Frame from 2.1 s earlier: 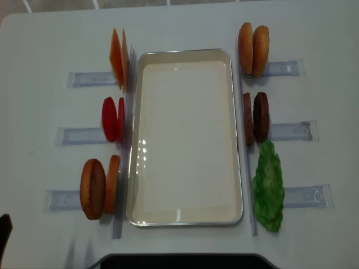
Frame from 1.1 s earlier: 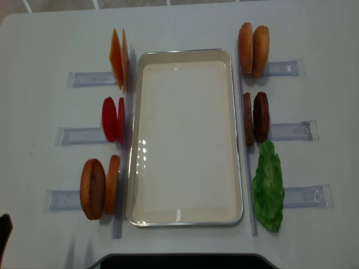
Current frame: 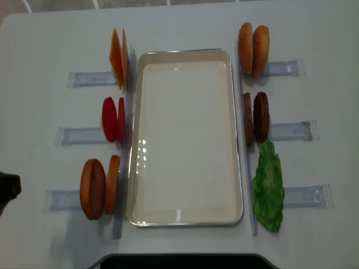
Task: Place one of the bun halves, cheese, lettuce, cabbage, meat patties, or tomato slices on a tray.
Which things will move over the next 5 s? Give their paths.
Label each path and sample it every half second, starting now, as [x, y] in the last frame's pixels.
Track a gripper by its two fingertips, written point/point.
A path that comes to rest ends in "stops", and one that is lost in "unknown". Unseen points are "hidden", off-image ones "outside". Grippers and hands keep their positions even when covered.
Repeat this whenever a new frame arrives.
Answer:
toasted flat bun half: [112, 184] [112, 184] [112, 184] [112, 184] [112, 184] [112, 184] [112, 184] [112, 184] [112, 184] [110, 185] [111, 176]
black robot gripper: outside [35, 170]/[12, 176] [37, 168]/[15, 172] [88, 172]/[66, 174] [112, 177]/[89, 178] [120, 175]/[97, 176] [128, 181]/[105, 180] [127, 183]/[104, 181] [126, 186]/[103, 184] [119, 187]/[103, 185] [116, 178]/[105, 176]

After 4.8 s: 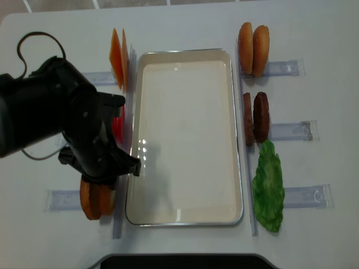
toasted flat bun half: [108, 186] [114, 166] [121, 147] [121, 144] [129, 150] [147, 158] [162, 152] [177, 145] [181, 146] [183, 147] [181, 152]
black robot gripper: [113, 187]/[102, 186] [119, 168]/[108, 165] [125, 149]/[114, 145] [123, 145]/[114, 142] [130, 152]/[121, 150] [147, 160]/[139, 161] [162, 151]/[154, 154] [176, 142]/[170, 147] [181, 143]/[175, 148] [183, 144]/[176, 150] [185, 142]/[172, 156]

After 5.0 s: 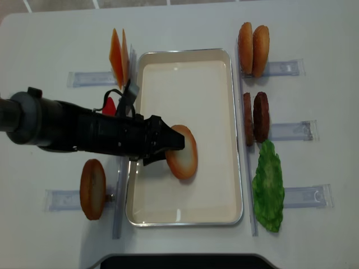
toasted flat bun half: [181, 152] [180, 154] [180, 157] [179, 159] [177, 160] [177, 160] [177, 160] [175, 162] [175, 161] [174, 164] [174, 164]
black robot gripper: [185, 142]/[172, 156] [184, 146]/[171, 159] [183, 149]/[169, 162] [182, 152]/[167, 165] [180, 153]/[165, 166] [178, 153]/[164, 165] [176, 152]/[163, 165] [172, 159]/[159, 170] [167, 153]/[153, 164] [157, 149]/[141, 158] [125, 135]/[106, 138]

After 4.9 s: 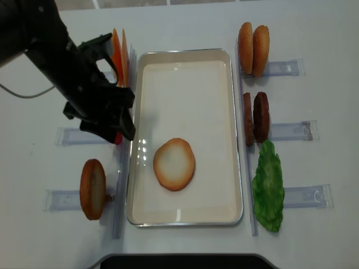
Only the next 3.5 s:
black robot gripper: [133, 137]/[114, 141] [85, 123]/[63, 121] [59, 114]/[35, 114] [39, 137]/[16, 139] outside outside outside outside

